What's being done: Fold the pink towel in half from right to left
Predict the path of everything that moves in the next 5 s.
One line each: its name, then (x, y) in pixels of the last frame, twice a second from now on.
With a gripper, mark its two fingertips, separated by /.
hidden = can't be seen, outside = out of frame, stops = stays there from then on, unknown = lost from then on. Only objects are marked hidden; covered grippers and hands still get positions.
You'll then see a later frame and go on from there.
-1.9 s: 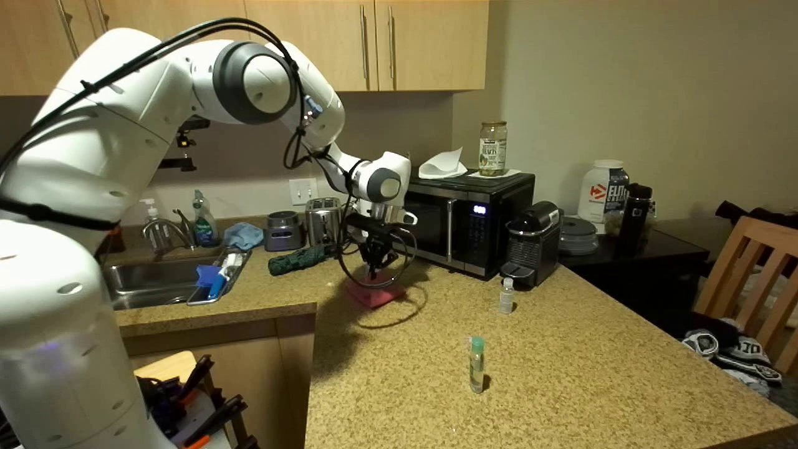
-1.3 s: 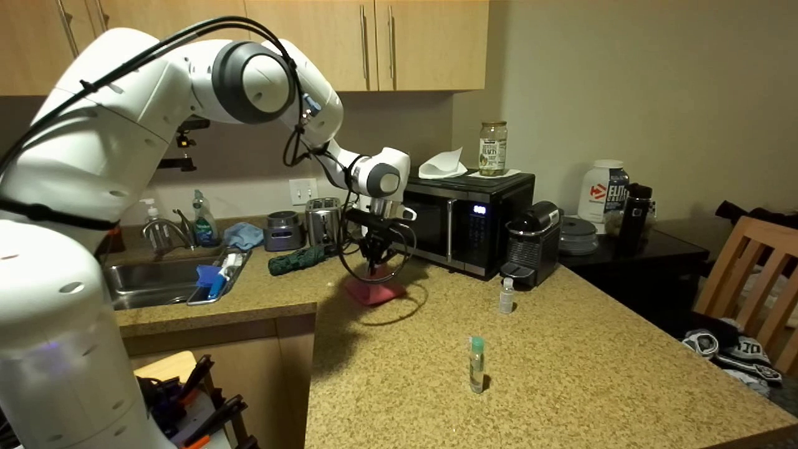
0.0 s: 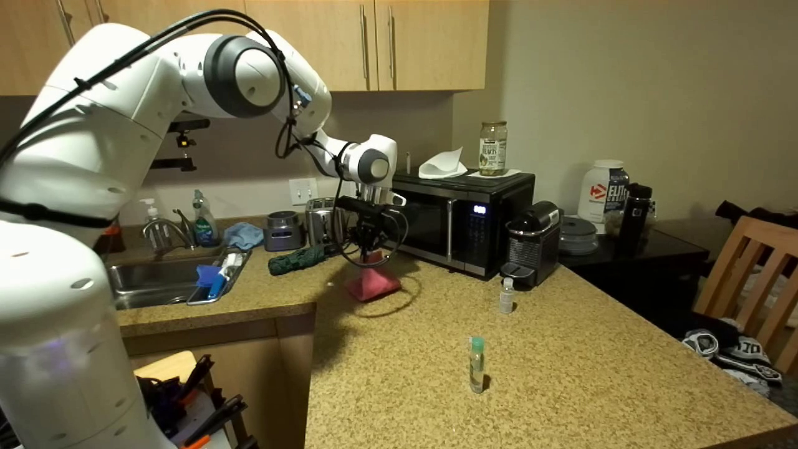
gripper: (365, 262)/(364, 261) (359, 261)/(357, 261) (351, 261)/(350, 261) (350, 266)/(348, 266) (358, 266)/(356, 266) (357, 254)/(356, 254) (351, 248)/(349, 248) (359, 250)/(358, 251) (366, 260)/(365, 260) (362, 257)/(361, 258) (353, 251)/(352, 251)

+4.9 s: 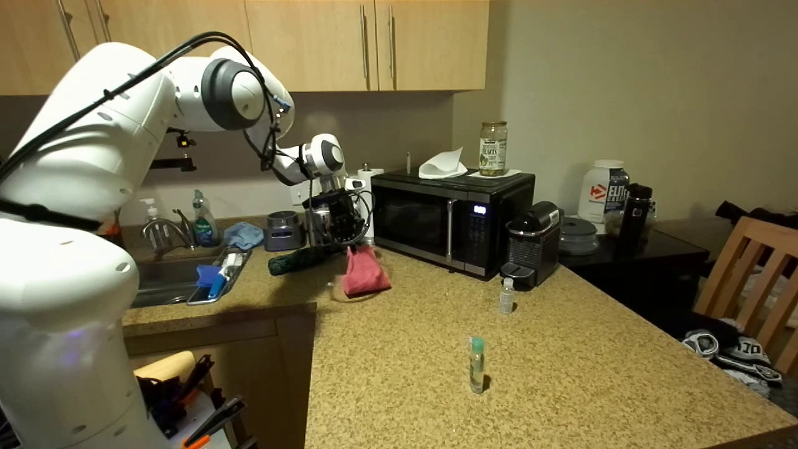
gripper: (354, 252)/(353, 252) (368, 234)/(360, 236) (414, 224)/(396, 223) (418, 249)/(400, 239) (395, 254)/(376, 237) (386, 270)/(364, 252) (380, 276)/(358, 259) (376, 275)/(354, 259) (373, 282)/(351, 266) (371, 297)/(351, 280) (374, 308)/(353, 294)

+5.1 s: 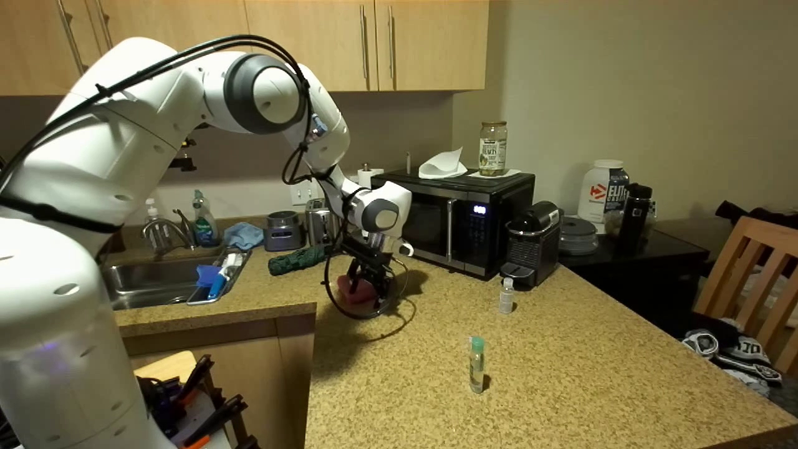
gripper: (375, 308)/(354, 294) (385, 304)/(363, 292) (387, 292)/(366, 281) (378, 279)/(356, 268) (370, 269)/(348, 258) (380, 254)/(355, 245) (379, 255)/(354, 245) (377, 257)/(353, 248) (367, 260)/(345, 251) (363, 260)/(343, 251) (364, 267)/(345, 257)

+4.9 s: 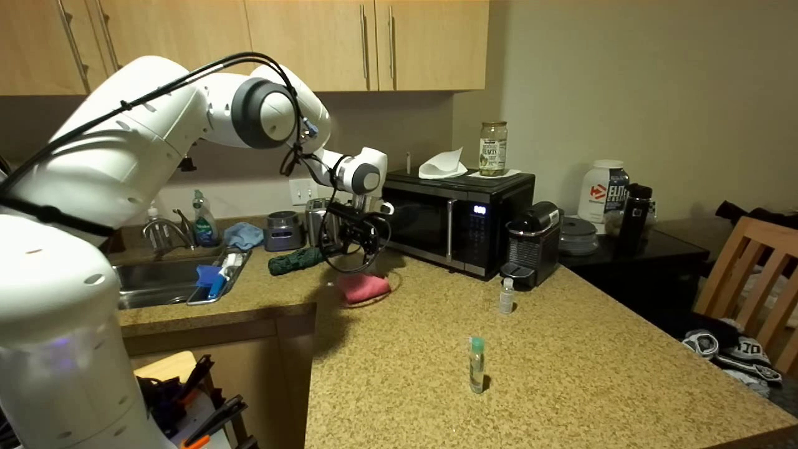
gripper: (365, 264)/(345, 254) (361, 275)/(343, 265) (356, 279)/(341, 269) (350, 279)/(343, 274) (347, 277)/(347, 276) (349, 277)/(345, 275) (355, 281)/(343, 274) (359, 282)/(342, 273) (354, 283)/(345, 278) (350, 280)/(349, 280) (351, 266)/(350, 266)

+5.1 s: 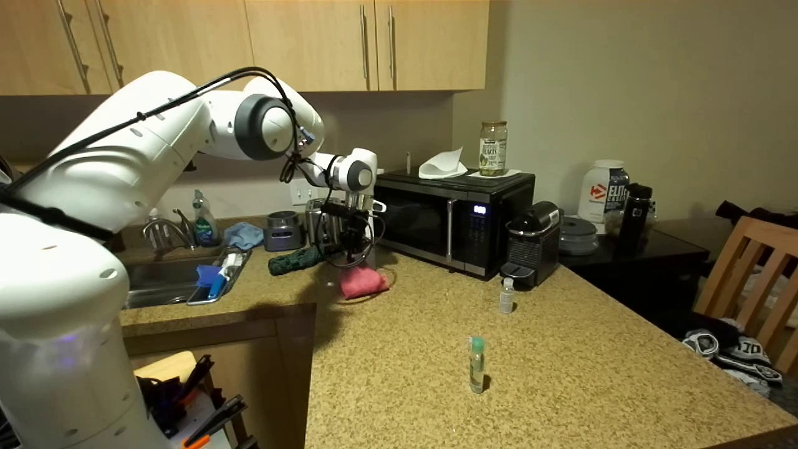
gripper: (351, 264)/(350, 264) (351, 260)/(350, 260) (352, 268)/(351, 268) (356, 273)/(351, 272) (363, 268)/(348, 264) (366, 258)/(348, 252) (366, 252)/(347, 245) (365, 238)/(346, 231) (357, 218)/(337, 213) (347, 198)/(326, 194) (351, 191)/(328, 186)

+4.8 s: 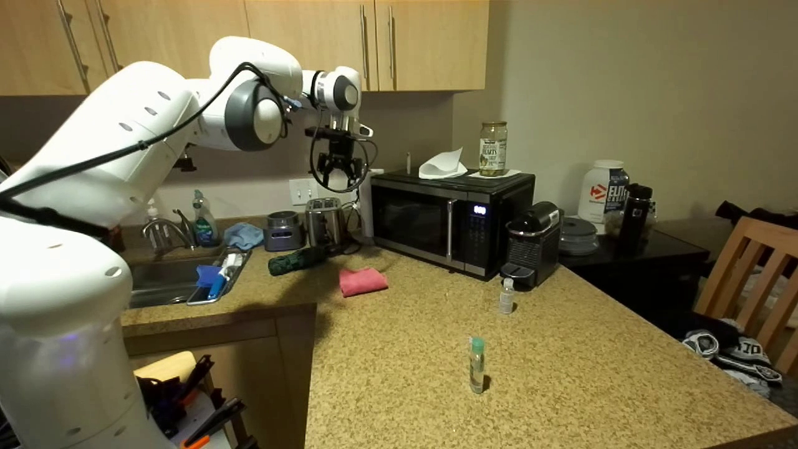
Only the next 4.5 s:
gripper: (349, 191)/(327, 187) (350, 192)/(326, 187) (340, 194)/(315, 188) (332, 199)/(306, 193) (322, 215)/(296, 210) (319, 219)/(292, 216) (326, 215)/(298, 213) (328, 214)/(301, 212) (336, 215)/(309, 213) (336, 215)/(309, 213)

